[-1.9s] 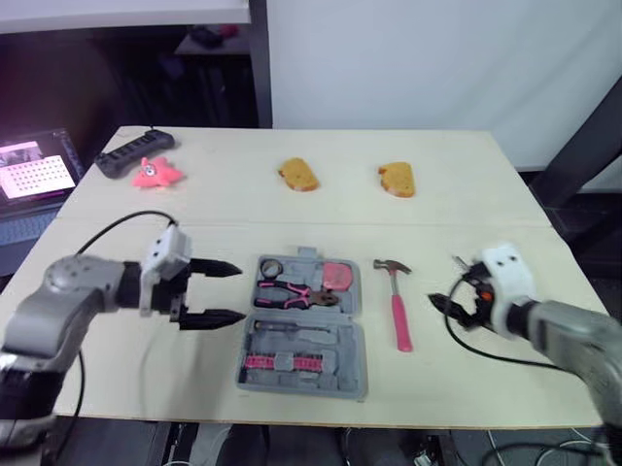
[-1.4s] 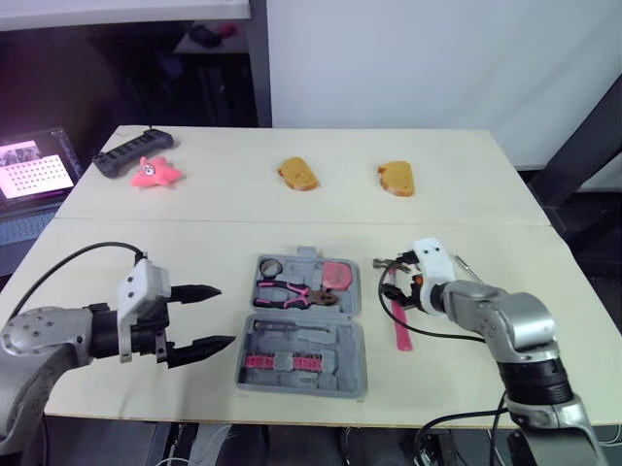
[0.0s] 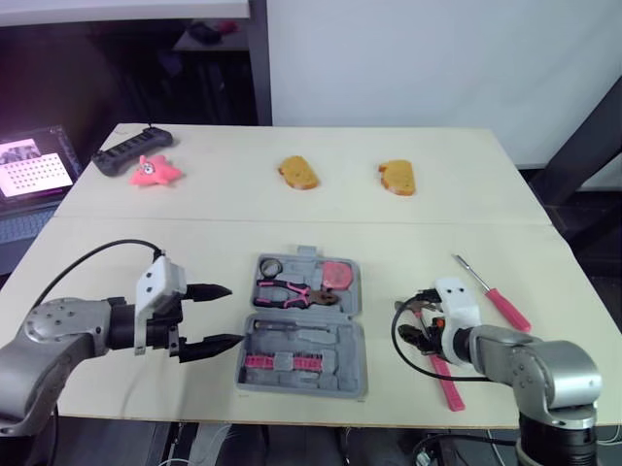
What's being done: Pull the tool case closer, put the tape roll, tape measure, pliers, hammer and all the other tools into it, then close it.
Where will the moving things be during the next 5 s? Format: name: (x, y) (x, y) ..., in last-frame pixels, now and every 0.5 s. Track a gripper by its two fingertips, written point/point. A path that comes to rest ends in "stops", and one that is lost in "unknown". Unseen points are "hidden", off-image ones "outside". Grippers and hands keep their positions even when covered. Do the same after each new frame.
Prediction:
pink-handled hammer: (432, 351) (432, 351) (432, 351) (429, 354) (441, 333) (429, 317) (420, 311) (419, 311) (418, 293) (374, 301) (321, 335)
left gripper: (232, 292)/(245, 337) (229, 292)/(243, 337) (219, 296)/(236, 342) (216, 295)/(234, 340) (220, 285)/(237, 329) (224, 286)/(238, 333) (235, 280)/(246, 328) (240, 273)/(250, 322) (237, 275)/(246, 323) (215, 291)/(225, 337) (192, 323)/(205, 371)
right gripper: (406, 335)/(418, 327) (431, 340)/(422, 291) (427, 338)/(414, 309) (427, 339)/(428, 329) (442, 342)/(449, 336) (420, 323)/(427, 317) (407, 321)/(426, 308) (418, 329)/(433, 318) (425, 313)/(433, 306) (393, 313)/(396, 305) (347, 339)/(347, 331)

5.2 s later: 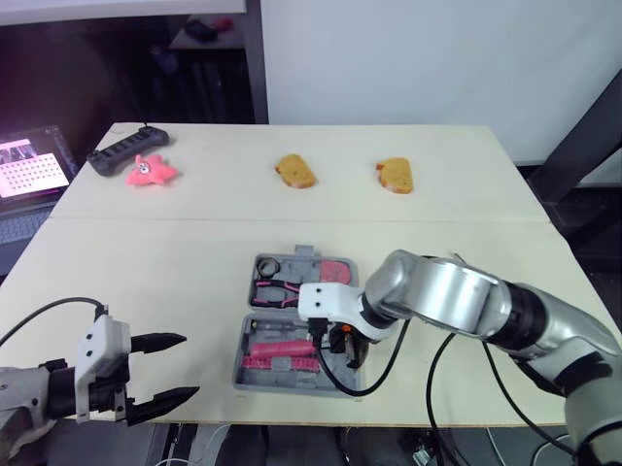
pink-handled hammer: (305, 349) (300, 338) (294, 341) (291, 343) (289, 343) (289, 343) (292, 345) stops
left gripper: (187, 338)/(200, 387) (185, 342)/(197, 392) (182, 341)/(195, 391) (181, 339)/(194, 389) (181, 337)/(193, 388) (180, 337)/(193, 387) (184, 330)/(197, 379) (186, 329)/(198, 377) (186, 329)/(198, 378) (186, 330)/(197, 379) (179, 315)/(188, 348)
right gripper: (330, 351)/(330, 343) (322, 342)/(322, 333) (316, 345)/(316, 336) (313, 348)/(313, 339) (310, 348)/(310, 339) (309, 353)/(310, 336) (290, 336)/(287, 317) (286, 335)/(283, 321) (287, 340)/(286, 331) (288, 346)/(289, 341) (360, 327)/(364, 316)

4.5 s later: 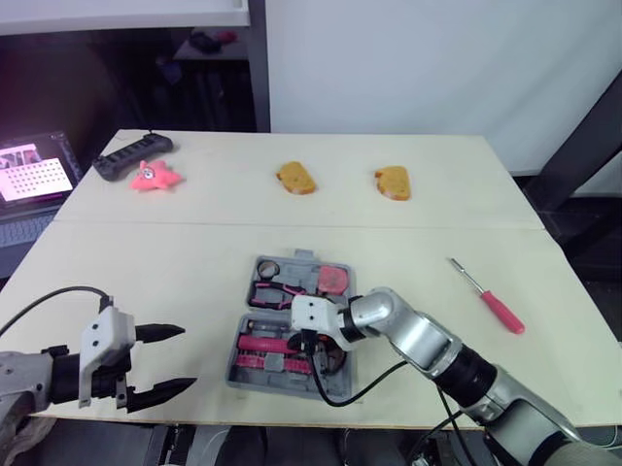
pink-handled screwdriver: (496, 296) (496, 296) (496, 296) (496, 296) (496, 296) (496, 296) (494, 296) (444, 303) (411, 309) stops
left gripper: (186, 330)/(197, 379) (179, 315)/(188, 348) (172, 299)/(179, 317) (124, 298)/(142, 330) (184, 251)/(191, 290) (237, 274)/(241, 323) (235, 276)/(242, 324) (241, 277)/(249, 324) (239, 280)/(248, 327) (232, 284)/(241, 332) (223, 288)/(234, 337)
right gripper: (288, 346)/(289, 341) (360, 327)/(364, 316) (432, 308)/(440, 291) (527, 325)/(560, 303) (516, 299)/(553, 281) (485, 293)/(509, 275) (483, 300)/(498, 289) (435, 303)/(443, 298) (412, 307)/(417, 292) (430, 307)/(431, 275) (443, 311)/(438, 266)

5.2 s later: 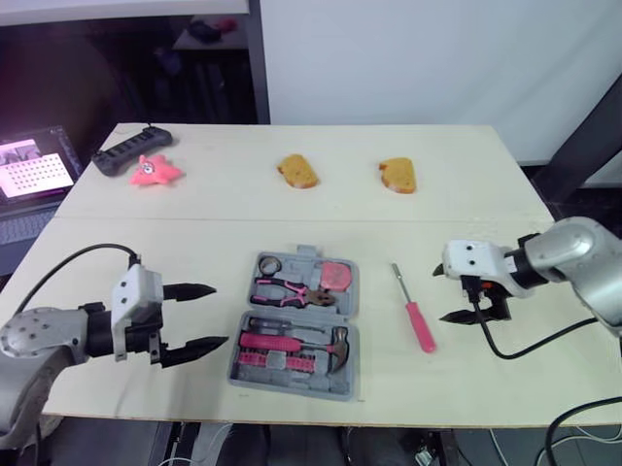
pink-handled screwdriver: (413, 312) (413, 312) (405, 312) (399, 313) (397, 313) (372, 306) (372, 306) (371, 305) (376, 299) (404, 304) (413, 316)
right gripper: (439, 318)/(432, 275) (420, 310)/(394, 283) (411, 310)/(397, 286) (405, 301)/(399, 293) (398, 302)/(397, 298) (388, 299)/(385, 296) (384, 301)/(369, 295) (378, 303)/(362, 298) (378, 301)/(369, 298) (400, 305)/(401, 300) (399, 313)/(413, 304)

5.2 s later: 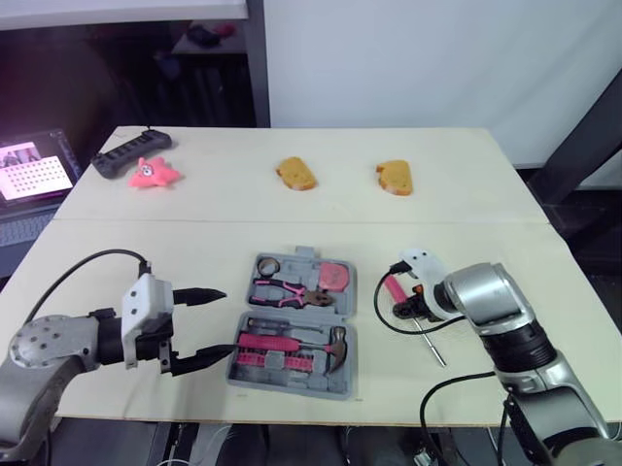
pink-handled screwdriver: (411, 317) (411, 317) (413, 314) (421, 295) (357, 313) (303, 361) (287, 377) (283, 378) stops
left gripper: (226, 295)/(238, 346) (229, 291)/(238, 341) (229, 288)/(237, 338) (223, 290)/(231, 341) (198, 315)/(202, 367) (192, 330)/(193, 385) (184, 332)/(183, 388) (186, 327)/(187, 382) (188, 322)/(190, 378) (191, 323)/(192, 377) (193, 323)/(194, 377)
right gripper: (395, 313)/(413, 301) (398, 319)/(418, 307) (402, 318)/(421, 308) (409, 292)/(418, 285) (352, 318)/(352, 309) (293, 368)/(293, 358) (277, 379)/(278, 370) (265, 371)/(266, 363) (256, 366)/(257, 360) (261, 371)/(262, 366) (265, 377)/(266, 372)

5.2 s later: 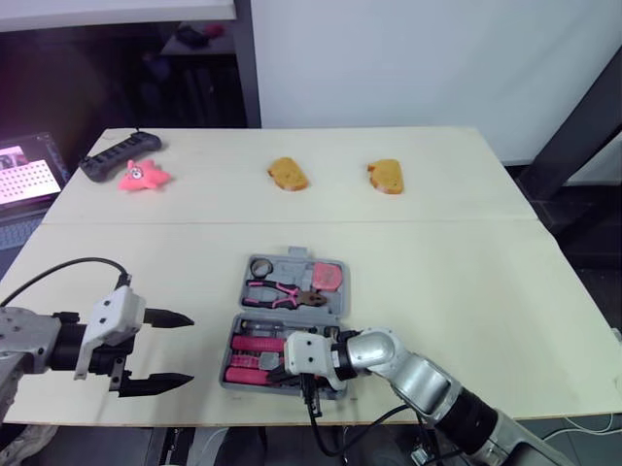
pink-handled hammer: (294, 347) (294, 347) (294, 347) (296, 345) (299, 341) (298, 345) (295, 353) (293, 360) (293, 363) stops
pink-handled screwdriver: (282, 380) (283, 379) (284, 378) (287, 376) (292, 373) (291, 378) (289, 386) (287, 394) (287, 398) (287, 401) (287, 404)
grey tool case: (297, 325) (297, 325) (297, 325) (298, 324) (301, 319) (299, 324) (296, 330) (293, 337) (293, 340) stops
left gripper: (194, 323)/(194, 377) (207, 317)/(207, 351) (220, 311)/(220, 326) (234, 307)/(234, 309) (252, 304)/(251, 306) (253, 310)/(252, 311) (249, 317)/(248, 319) (246, 324)/(245, 326) (251, 339)/(250, 341) (259, 356)/(258, 359) (267, 372)/(266, 376)
right gripper: (267, 379)/(267, 375) (303, 358)/(303, 354) (339, 337)/(339, 334) (357, 322)/(357, 319) (348, 316)/(348, 314) (344, 318)/(344, 316) (343, 323)/(343, 321) (341, 328)/(341, 326) (342, 322)/(342, 320) (344, 313)/(344, 310) (346, 304)/(346, 301)

